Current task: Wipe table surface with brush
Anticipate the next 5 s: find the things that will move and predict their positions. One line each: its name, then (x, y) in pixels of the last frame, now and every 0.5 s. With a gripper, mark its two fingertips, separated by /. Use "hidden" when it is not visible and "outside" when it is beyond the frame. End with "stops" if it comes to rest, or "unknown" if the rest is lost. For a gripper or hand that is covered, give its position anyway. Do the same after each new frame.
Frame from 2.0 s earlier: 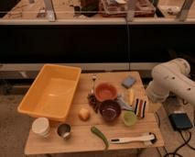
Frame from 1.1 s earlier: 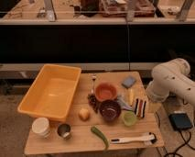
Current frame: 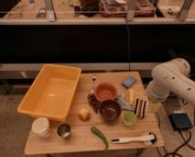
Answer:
robot's right gripper: (150, 111)/(145, 93) (150, 111)/(145, 93) (148, 114)/(143, 96) (150, 133)/(143, 112) (150, 136)/(142, 114) (147, 139)/(140, 118) (143, 145)/(138, 125) (143, 146)/(137, 125) (141, 146)/(135, 126) (139, 146)/(134, 126) (139, 147)/(133, 127)

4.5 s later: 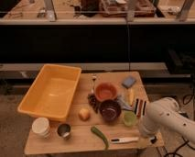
white dish brush: (135, 140) (135, 140) (135, 140) (135, 140) (135, 140) (136, 140) (137, 140) (140, 139) (143, 137) (141, 137) (137, 138)
robot's right gripper: (139, 146)/(134, 126) (139, 147)/(133, 127) (138, 148)/(133, 128) (139, 149)/(133, 129) (138, 145)/(134, 132) (138, 143)/(135, 135) (138, 139)/(138, 138) (141, 138)/(141, 136) (144, 136)/(144, 135) (142, 137)/(141, 136) (139, 137)/(138, 136)

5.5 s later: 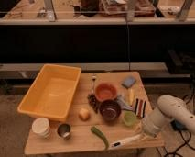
white dish brush: (134, 138) (135, 138) (136, 137) (138, 136) (141, 137) (144, 137) (145, 132) (140, 125) (132, 123) (124, 132) (121, 141)
light green cup: (129, 119) (129, 119) (129, 119) (129, 119) (129, 119) (129, 119) (129, 118) (128, 115) (126, 114) (122, 114) (122, 114)
dark purple bowl: (110, 110) (110, 110) (110, 110) (110, 110) (110, 110) (110, 110) (110, 110) (110, 110) (109, 110) (104, 110) (104, 110)
long green pepper: (101, 136) (101, 136) (101, 136) (101, 136) (101, 136) (101, 136) (101, 136) (101, 136) (101, 136) (99, 137) (96, 139)
robot's right gripper: (136, 138)/(136, 137) (136, 138)/(135, 137) (137, 137)/(136, 136) (139, 136)/(139, 135) (142, 137)/(141, 136) (146, 138)/(145, 136) (147, 132)/(147, 131) (142, 124)/(141, 123) (132, 123)/(131, 122) (126, 131)/(125, 130) (123, 140)/(123, 139)

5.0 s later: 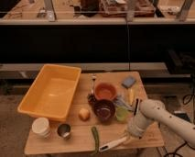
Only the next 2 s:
white dish brush: (121, 141) (130, 144) (142, 143) (147, 135) (143, 128)
robot's right gripper: (123, 140)/(123, 139) (133, 145)/(132, 143) (144, 143)/(143, 142) (149, 136)/(148, 134) (144, 127)/(143, 126)

